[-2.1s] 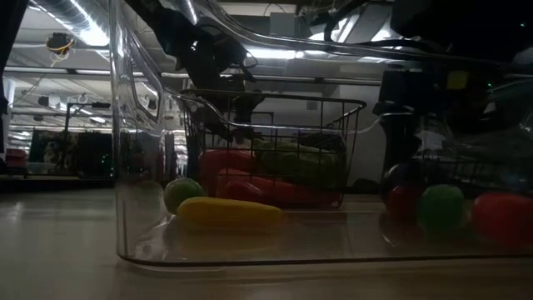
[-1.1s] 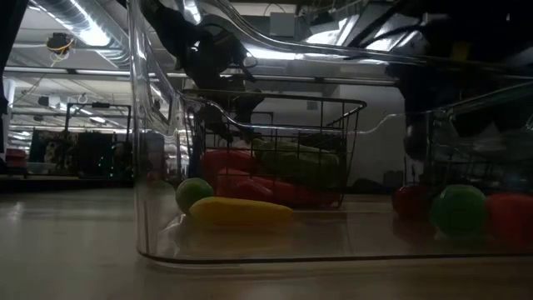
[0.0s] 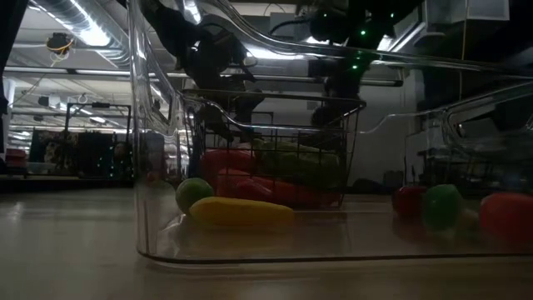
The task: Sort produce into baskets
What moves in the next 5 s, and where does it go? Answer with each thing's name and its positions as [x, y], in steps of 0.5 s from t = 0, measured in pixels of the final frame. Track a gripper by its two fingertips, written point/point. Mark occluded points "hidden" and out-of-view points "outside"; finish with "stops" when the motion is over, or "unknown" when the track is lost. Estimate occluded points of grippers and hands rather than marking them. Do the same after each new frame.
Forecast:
dark purple eggplant: [330, 119] [319, 131] [308, 136] [300, 115] [292, 93] [296, 112] [301, 131] [303, 139] stops
long green vegetable: [296, 159] [296, 162] [298, 165] [303, 167] [308, 169] stops
robot's left gripper: [235, 141]/[253, 137] [235, 141]/[253, 138] [235, 141]/[253, 138] [235, 141]/[253, 138] [235, 141]/[253, 138] [235, 141]/[253, 138] [235, 141]/[253, 138] [235, 140]/[253, 138] [232, 80]/[245, 74] [184, 56]/[182, 39] [156, 60]/[145, 41]
robot's right gripper: [326, 124]/[326, 114] [301, 122]/[307, 120] [294, 146]/[300, 142] [294, 144]/[300, 139] [281, 91]/[286, 96] [293, 98]/[290, 106] [299, 134]/[292, 140] [298, 137]/[292, 142] stops

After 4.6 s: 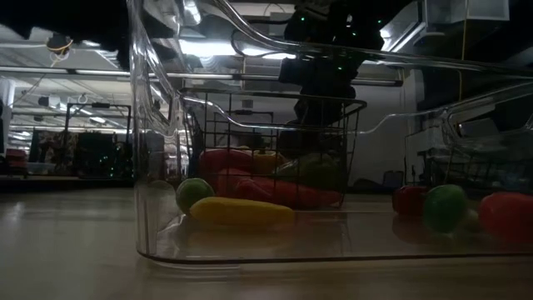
robot's left gripper: [176, 54]/[171, 34] [152, 60]/[141, 41] [146, 75]/[134, 60] stops
robot's right gripper: [298, 141]/[294, 143] [298, 141]/[294, 143] [298, 141]/[293, 142] [298, 141]/[293, 142] [299, 141]/[294, 143] [294, 137]/[292, 140] [310, 64]/[306, 75] [380, 23]/[369, 34] [405, 49]/[395, 62] [412, 87]/[404, 101] [403, 113]/[397, 125]

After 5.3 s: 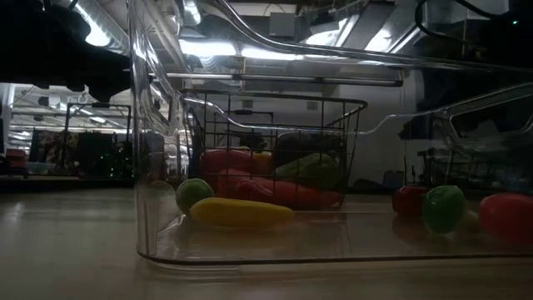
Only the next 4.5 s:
robot's right gripper: [405, 125]/[400, 134] [405, 126]/[402, 130] [414, 114]/[410, 118] [426, 105]/[420, 109] [431, 93]/[423, 97] [422, 79]/[415, 83] [416, 94]/[411, 97] stops

